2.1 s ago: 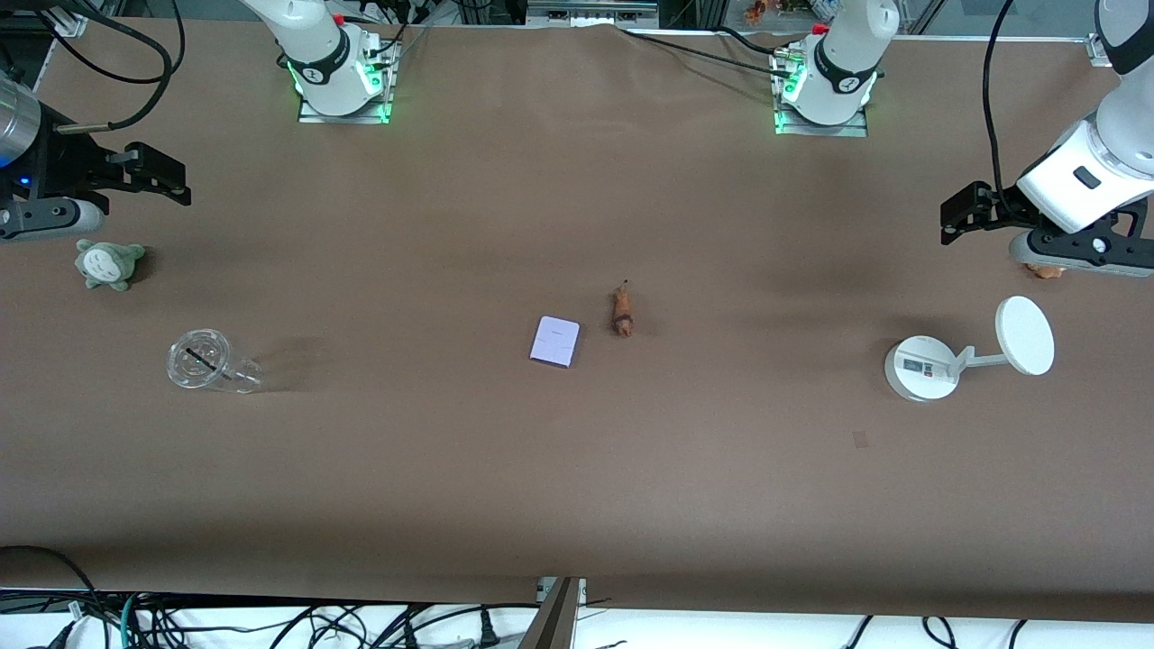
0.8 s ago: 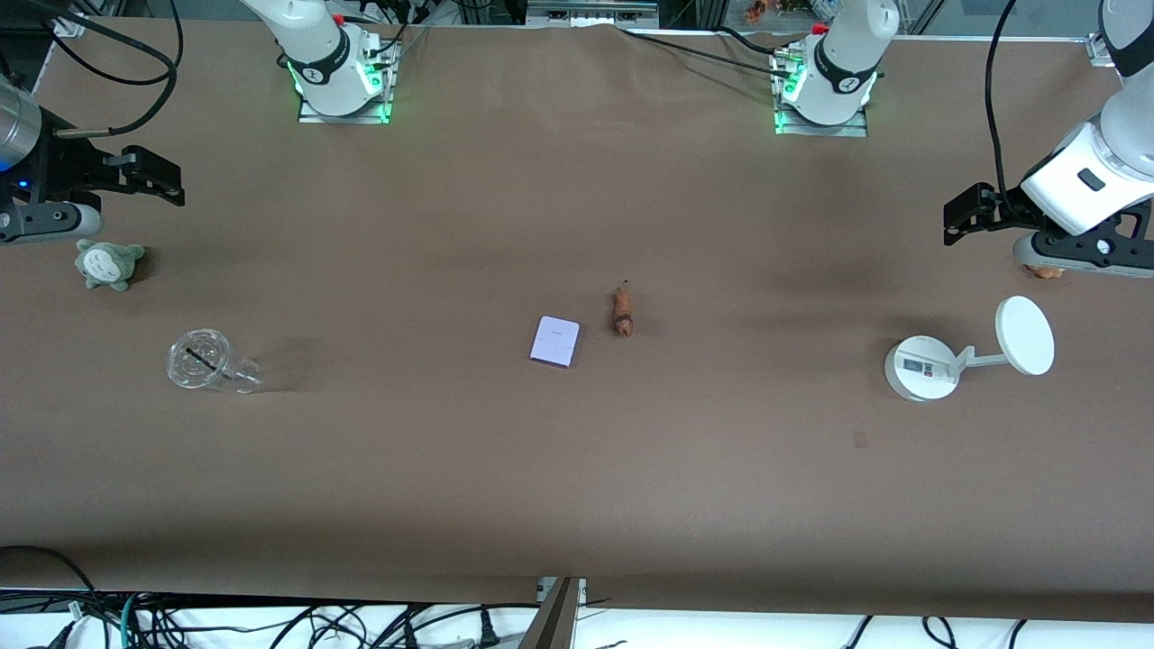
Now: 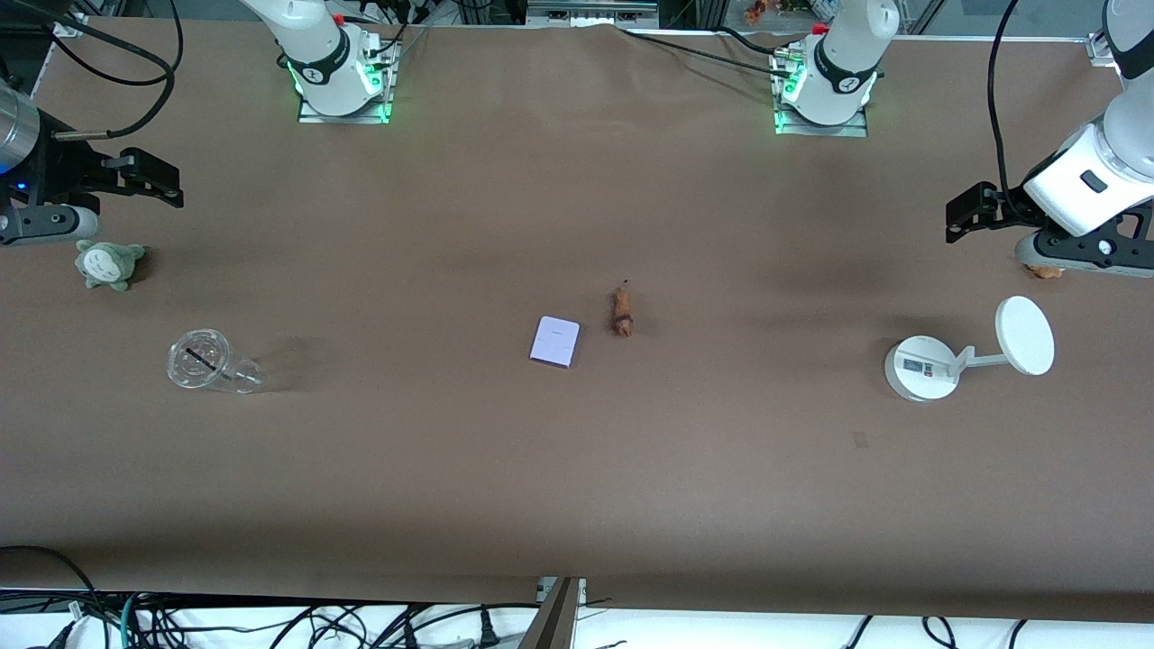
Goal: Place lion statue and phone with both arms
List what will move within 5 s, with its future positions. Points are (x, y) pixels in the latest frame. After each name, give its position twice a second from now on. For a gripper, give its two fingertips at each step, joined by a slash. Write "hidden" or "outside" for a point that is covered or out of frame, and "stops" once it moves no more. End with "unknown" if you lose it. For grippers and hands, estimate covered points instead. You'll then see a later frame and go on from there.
robot's left gripper: (952, 235)/(1024, 244) (953, 235)/(1025, 244) (952, 235)/(1025, 244) (950, 235)/(1023, 244) (838, 249)/(902, 260) (661, 290)/(716, 295) (607, 309)/(656, 316) (605, 312)/(640, 318) (638, 321)/(657, 323) (792, 354)/(813, 356) (836, 369)/(855, 370)
robot's right gripper: (101, 207)/(177, 201) (104, 212)/(180, 205) (104, 212)/(180, 205) (106, 212)/(182, 205) (110, 215)/(185, 208) (113, 216)/(188, 208) (113, 216)/(188, 208) (113, 216)/(188, 208) (113, 216)/(188, 208) (183, 221)/(257, 216) (331, 266)/(396, 270)

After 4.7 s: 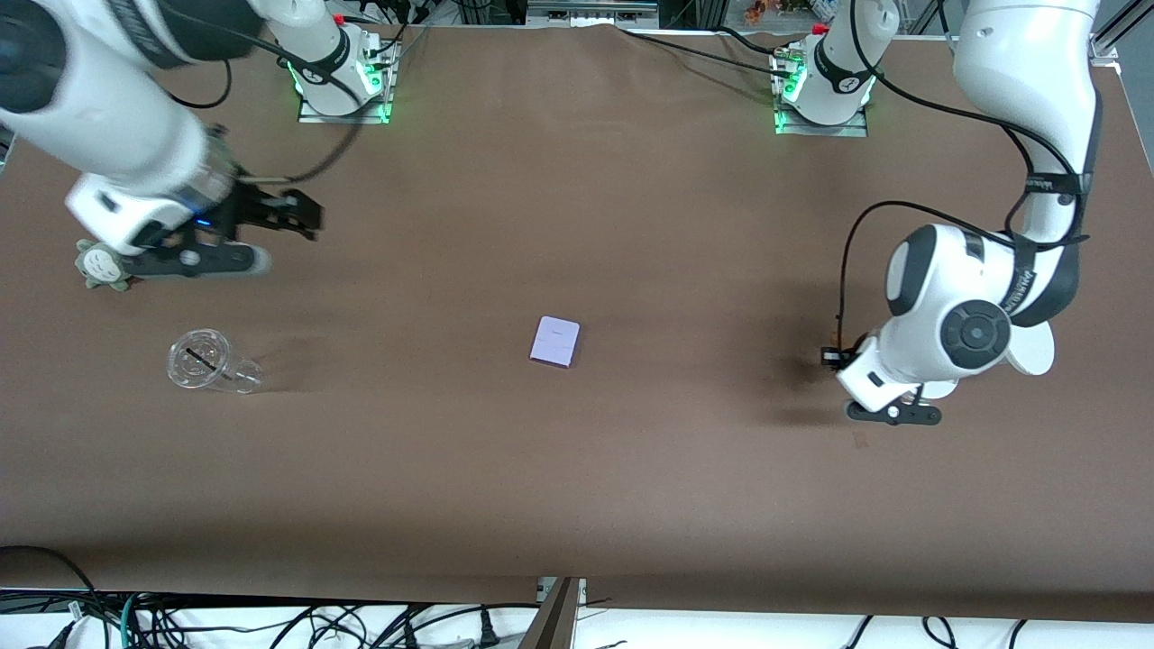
lavender folded phone: (555, 341) (555, 341) (555, 341) (555, 341) (555, 341) (526, 335) (428, 318) (329, 300) (321, 325) (318, 352) (316, 372)
robot's left gripper: (832, 362)/(853, 364) (832, 369)/(853, 370) (831, 372)/(879, 375) (912, 335)/(979, 337) (951, 261)/(1024, 263) (939, 240)/(1009, 242) stops
robot's right gripper: (237, 235)/(309, 234) (381, 288)/(440, 296) (484, 328)/(534, 340) (515, 342)/(560, 355) (529, 345)/(572, 359) (519, 348)/(557, 360) (400, 332)/(450, 337) (300, 317)/(354, 311) (286, 360)/(335, 350) (282, 377)/(326, 367) (295, 387)/(336, 380)

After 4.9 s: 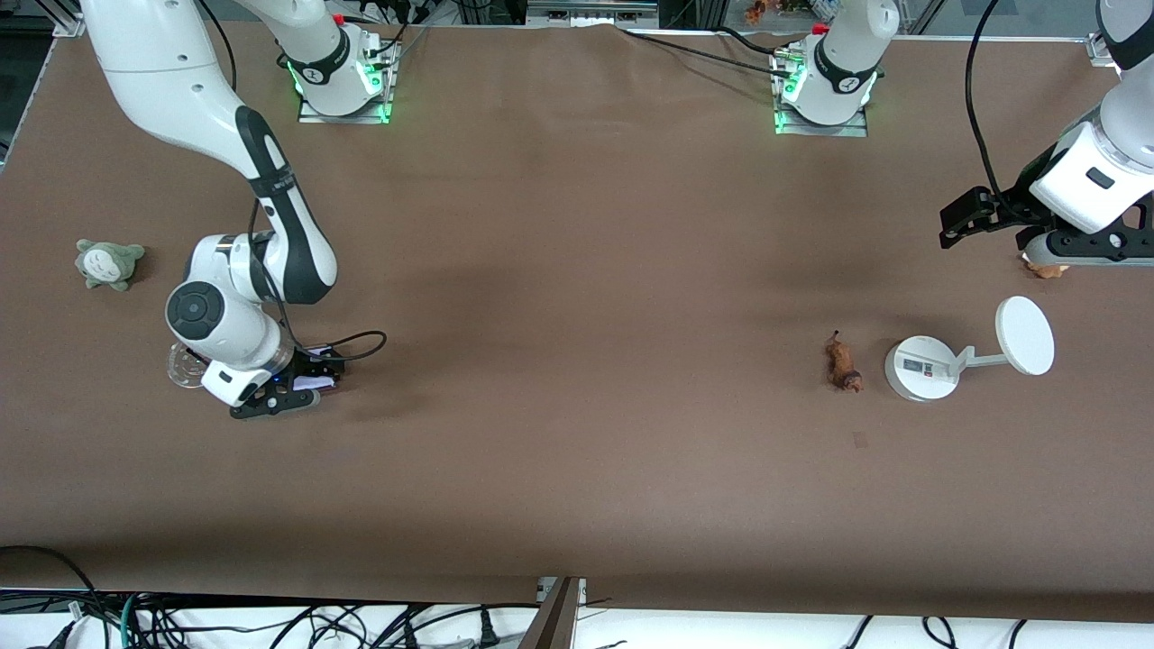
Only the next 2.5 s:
robot's right gripper: (291, 384)/(333, 376) (296, 389)/(337, 381) (286, 393)/(336, 384) (224, 345)/(286, 337) (166, 308)/(238, 298) (129, 263)/(207, 253)

